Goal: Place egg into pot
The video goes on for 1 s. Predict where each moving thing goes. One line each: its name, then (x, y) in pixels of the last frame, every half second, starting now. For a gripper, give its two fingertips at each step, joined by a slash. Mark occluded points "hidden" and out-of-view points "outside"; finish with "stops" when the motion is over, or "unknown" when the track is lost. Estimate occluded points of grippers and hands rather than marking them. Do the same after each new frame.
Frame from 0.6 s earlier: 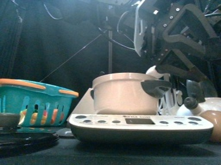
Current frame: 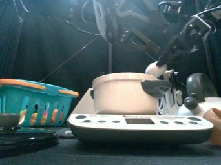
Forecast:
white egg: (156, 69) (144, 66) (135, 68)
left gripper: (168, 27)/(160, 50) (118, 37)/(116, 55) (100, 41)/(98, 58)
right gripper: (159, 65)/(163, 66) (148, 60)/(152, 63) (138, 63)/(143, 65)

